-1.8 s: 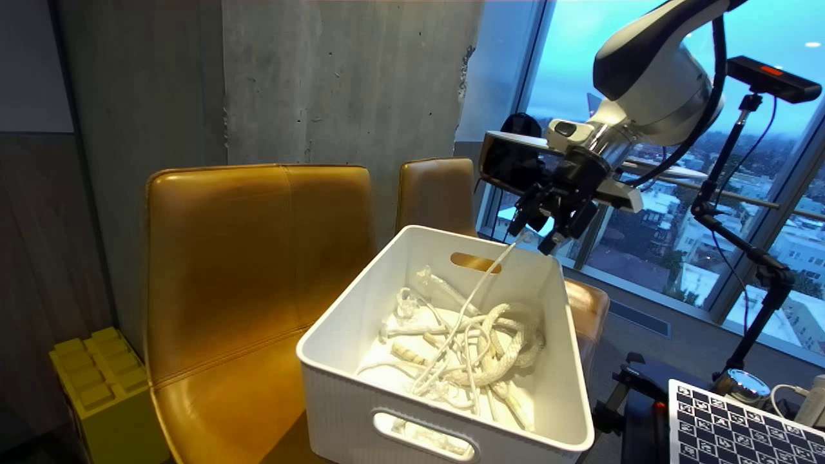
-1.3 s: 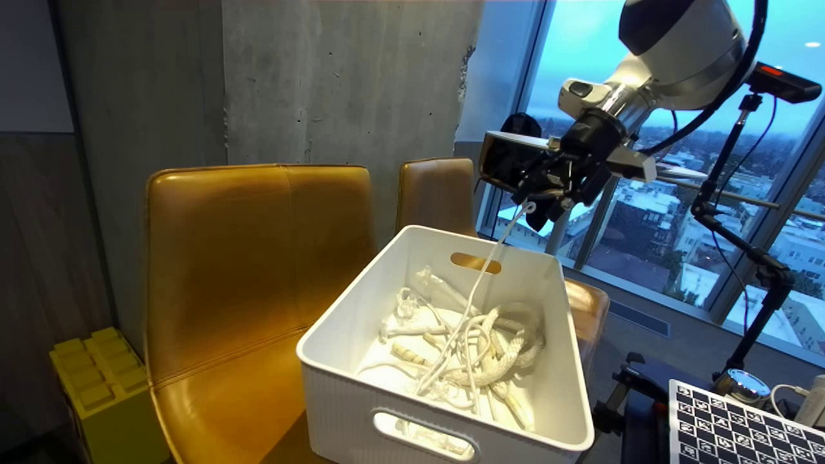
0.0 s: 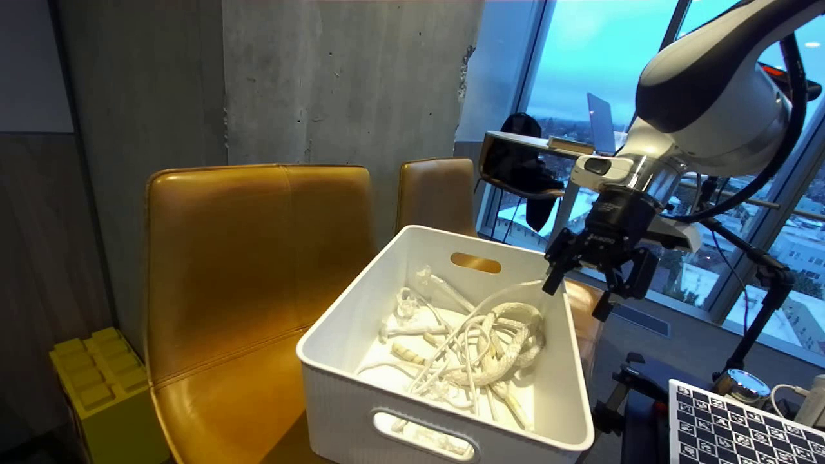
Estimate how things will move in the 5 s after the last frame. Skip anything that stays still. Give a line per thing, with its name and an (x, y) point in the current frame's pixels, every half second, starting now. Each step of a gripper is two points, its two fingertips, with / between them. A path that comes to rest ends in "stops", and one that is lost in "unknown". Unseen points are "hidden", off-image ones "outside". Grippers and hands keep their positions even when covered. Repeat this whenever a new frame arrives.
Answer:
thin white cord: (459, 349) (460, 351) (459, 352) (458, 354) (458, 354) (461, 350) (467, 343) (474, 342) (483, 334) (475, 336) (464, 339)
gripper: (549, 294)/(597, 319) (551, 300)/(597, 324) (548, 306)/(592, 331) (539, 311)/(579, 337) (538, 309)/(577, 335) (553, 295)/(596, 321) (579, 279)/(627, 306) (603, 265)/(656, 290) (613, 237)/(668, 259) (626, 173)/(685, 190) (552, 117)/(609, 123)

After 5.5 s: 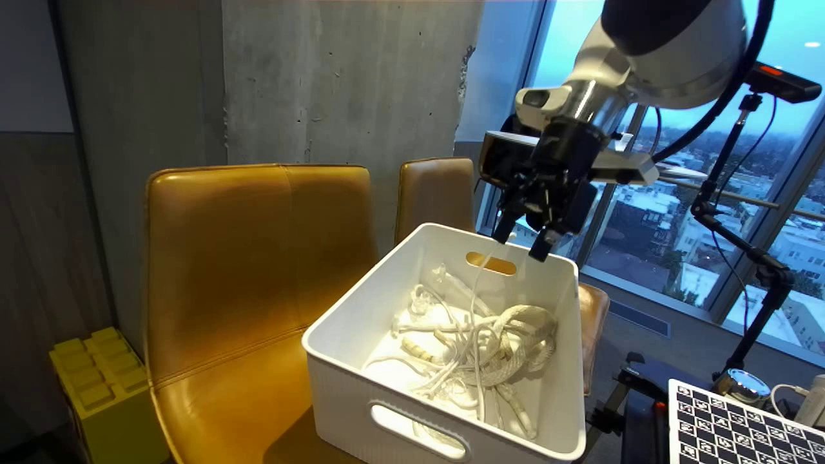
thin white cord: (454, 343) (450, 354) (446, 361) (442, 362) (436, 349) (443, 337) (445, 343) (449, 341) (452, 341) (455, 347) (455, 351)
gripper: (500, 243)/(535, 260) (497, 297)/(528, 320) (476, 326)/(504, 360) (470, 341)/(483, 358) (451, 287)/(452, 289) (472, 225)/(476, 230) (489, 267)/(510, 288) (498, 255)/(539, 271) (528, 251)/(576, 244) (535, 273)/(572, 263) (534, 275)/(565, 265)

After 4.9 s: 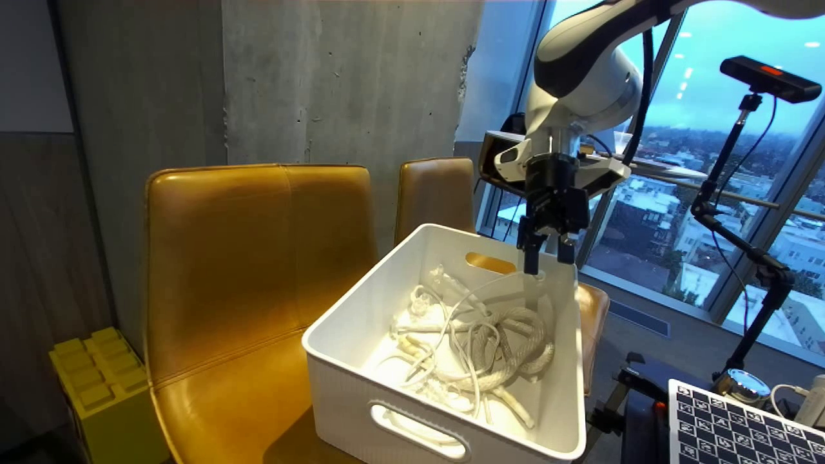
gripper: (533, 274)/(565, 265) (533, 283)/(563, 274) (527, 287)/(557, 281) (548, 299)/(591, 298) (578, 282)/(635, 284) (571, 275)/(623, 283) (568, 280)/(618, 291) (558, 282)/(610, 295) (545, 282)/(601, 296) (547, 284)/(602, 298) (555, 283)/(607, 296)

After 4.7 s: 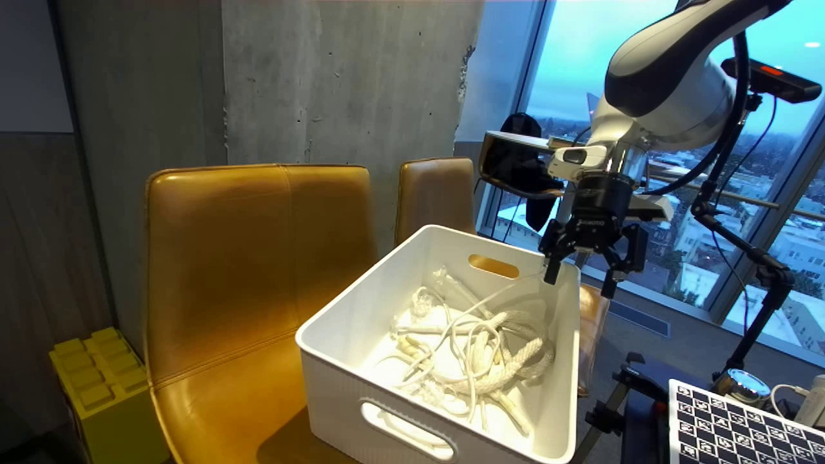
white plastic bin: (440, 347) (440, 347) (440, 347) (440, 347) (439, 347) (439, 347) (438, 347) (434, 348) (428, 351) stops
thin white cord: (455, 348) (456, 348) (456, 346) (456, 345) (455, 344) (454, 344) (454, 344) (451, 348) (447, 356) (442, 363) (444, 367)
thick white braided rope: (481, 361) (481, 361) (481, 361) (481, 361) (481, 362) (481, 362) (481, 362) (479, 365) (475, 370) (472, 375) (474, 377)
gripper: (552, 285)/(605, 298) (556, 280)/(607, 292) (554, 269)/(602, 281) (556, 269)/(604, 281) (562, 285)/(610, 297) (561, 287)/(609, 300) (560, 287)/(608, 300) (557, 294)/(609, 308) (558, 298)/(612, 313) (563, 302)/(622, 317) (573, 317)/(644, 336)

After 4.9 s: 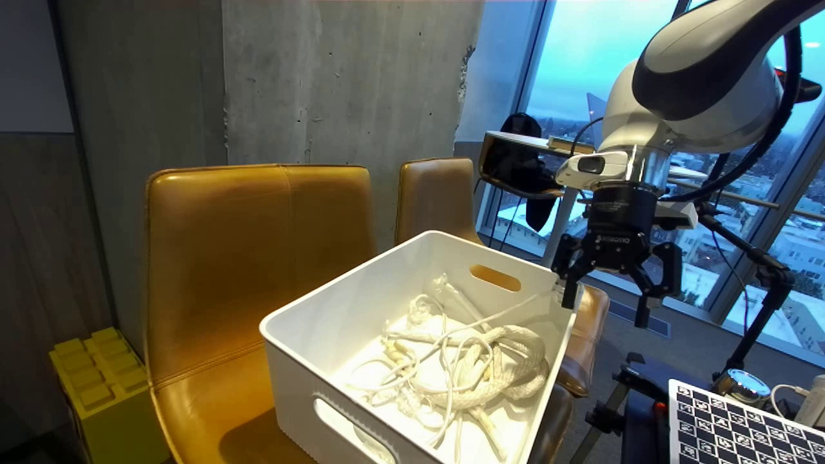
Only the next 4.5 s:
white plastic bin: (421, 353) (428, 354) (429, 354) (438, 353) (442, 353) (446, 352) stops
thick white braided rope: (472, 375) (478, 380) (480, 380) (486, 377) (488, 374) stops
gripper: (570, 310)/(638, 327) (577, 334)/(651, 355) (573, 338)/(637, 364) (572, 317)/(629, 343) (577, 311)/(631, 335) (577, 290)/(630, 314) (583, 266)/(632, 288) (567, 204)/(613, 223) stops

